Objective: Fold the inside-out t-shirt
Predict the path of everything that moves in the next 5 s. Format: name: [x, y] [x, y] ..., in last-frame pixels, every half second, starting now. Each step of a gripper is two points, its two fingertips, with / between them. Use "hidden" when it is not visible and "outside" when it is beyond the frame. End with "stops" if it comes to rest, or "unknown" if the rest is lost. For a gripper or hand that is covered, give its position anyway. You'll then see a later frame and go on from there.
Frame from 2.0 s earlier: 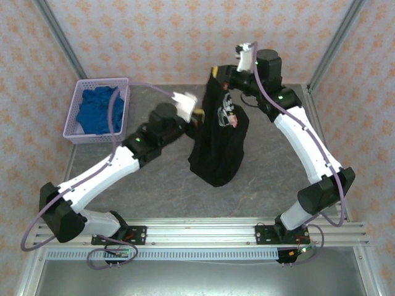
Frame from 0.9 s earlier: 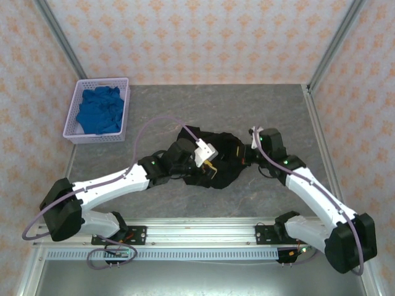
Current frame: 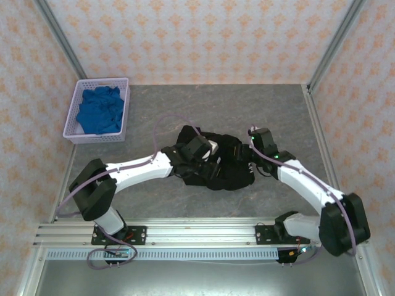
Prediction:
black floral-print t-shirt: [215, 160] [220, 152] [223, 147] [224, 144] [224, 146] [223, 147] [227, 141] [231, 134] [227, 138] [223, 142] [222, 142]
robot's left gripper: [205, 165]/[216, 170] [229, 150]/[229, 150] [214, 87]/[214, 87] [210, 98]/[210, 98] [208, 100]/[208, 100] [205, 99]/[205, 99] [202, 96]/[202, 96] [160, 80]/[160, 80] [166, 131]/[166, 131] stops
robot's right gripper: [239, 150]/[249, 151] [252, 106]/[252, 106] [237, 75]/[249, 75] [253, 138]/[268, 141] [244, 136]/[259, 141] [258, 141]/[271, 149] [260, 162]/[260, 162] [307, 96]/[307, 96] [250, 113]/[263, 113] [211, 168]/[223, 161] [210, 173]/[218, 166]

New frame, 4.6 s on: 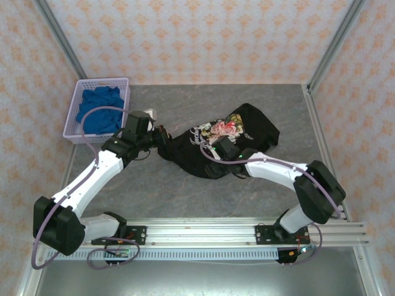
black floral-print t-shirt: [222, 142] [222, 142] [222, 141] [219, 143] [218, 143] [219, 147] [223, 154] [225, 154] [225, 154] [222, 155] [221, 155]
robot's left gripper: [166, 134]/[166, 134] [165, 134]/[165, 134] [160, 147]/[171, 147] [187, 156]/[199, 166] [191, 156]/[191, 156] [204, 132]/[204, 132] [196, 145]/[196, 145] [196, 146]/[196, 146] [196, 146]/[196, 146] [180, 139]/[181, 139] [194, 153]/[202, 159]
robot's right gripper: [211, 169]/[222, 162] [212, 171]/[215, 168] [219, 143]/[219, 143] [220, 145]/[220, 145] [223, 146]/[223, 146] [246, 115]/[246, 115] [235, 143]/[239, 141] [222, 159]/[237, 155] [218, 163]/[232, 157] [223, 146]/[223, 146] [218, 145]/[218, 145]

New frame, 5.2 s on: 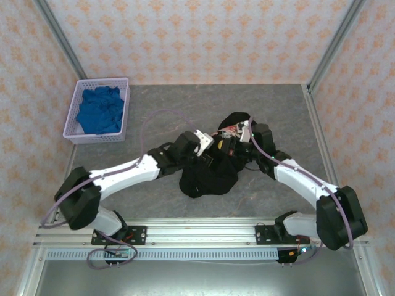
black floral-print t-shirt: [221, 155] [219, 155] [218, 155] [219, 155] [219, 155] [218, 154] [218, 155] [218, 155] [218, 152] [214, 157] [210, 156]
robot's left gripper: [202, 152]/[209, 158] [210, 141]/[210, 141] [215, 137]/[215, 137] [213, 143]/[213, 143] [212, 143]/[212, 143] [207, 138]/[207, 138] [192, 140]/[202, 145] [207, 144]/[215, 148] [212, 135]/[212, 135] [204, 134]/[204, 134] [190, 128]/[190, 128]
robot's right gripper: [220, 145]/[220, 145] [227, 140]/[228, 140] [235, 133]/[235, 133] [239, 144]/[249, 143] [223, 156]/[232, 153] [228, 147]/[228, 147] [225, 130]/[225, 130] [225, 128]/[225, 128] [237, 125]/[237, 125] [237, 126]/[237, 126] [225, 119]/[225, 119]

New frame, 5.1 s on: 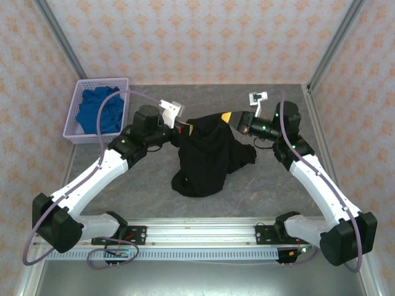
robot's left gripper: [191, 126]/[191, 126] [187, 124]/[187, 124] [189, 146]/[197, 150] [212, 143]/[219, 149] [223, 141]/[223, 141] [224, 134]/[224, 134] [224, 134]/[224, 134] [213, 128]/[213, 128] [214, 125]/[214, 125] [215, 126]/[215, 126] [209, 124]/[211, 125]
robot's right gripper: [224, 116]/[224, 116] [226, 122]/[226, 122] [219, 140]/[219, 140] [223, 134]/[223, 134] [227, 138]/[227, 138] [224, 145]/[233, 145] [226, 146]/[226, 146] [234, 157]/[237, 157] [219, 150]/[231, 144] [213, 145]/[218, 143] [236, 137]/[236, 137]

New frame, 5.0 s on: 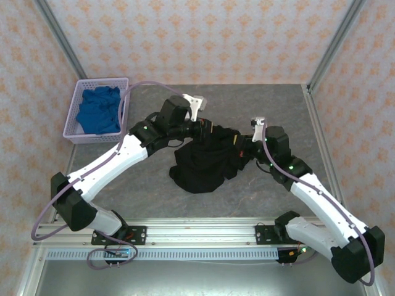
robot's left gripper: [209, 124]/[211, 125] [213, 141]/[220, 144] [226, 134]/[234, 137] [228, 141]/[228, 141] [213, 122]/[213, 122] [202, 134]/[202, 134] [203, 171]/[209, 175] [177, 137]/[191, 136] [189, 152]/[189, 152] [169, 104]/[169, 104] [162, 164]/[172, 165]
robot's right gripper: [236, 137]/[236, 137] [234, 141]/[234, 141] [234, 147]/[234, 147] [236, 148]/[236, 148] [247, 141]/[247, 141] [232, 144]/[232, 144] [229, 154]/[236, 153] [230, 135]/[245, 137] [234, 143]/[234, 143] [265, 97]/[265, 97] [266, 154]/[273, 157]

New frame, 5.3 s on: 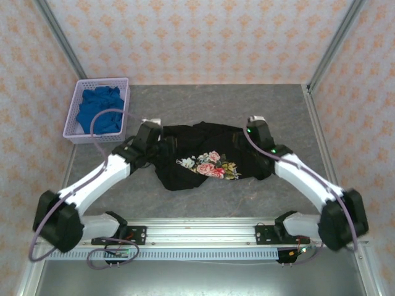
black floral-print t-shirt: [209, 155] [209, 155] [210, 151] [212, 155] [213, 162] stops
robot's left gripper: [157, 143]/[172, 143] [167, 147]/[176, 145] [176, 128]/[176, 128] [192, 172]/[199, 176] [180, 141]/[194, 143] [173, 152]/[186, 153] [189, 154]/[196, 155] [183, 156]/[184, 156] [197, 152]/[204, 154] [192, 142]/[192, 142] [191, 152]/[191, 152]
robot's right gripper: [240, 137]/[253, 138] [209, 133]/[221, 132] [229, 118]/[229, 118] [252, 153]/[259, 154] [226, 150]/[238, 150] [209, 160]/[210, 160] [223, 150]/[223, 150] [233, 159]/[233, 159] [232, 159]/[232, 159] [237, 147]/[237, 147] [230, 157]/[236, 154]

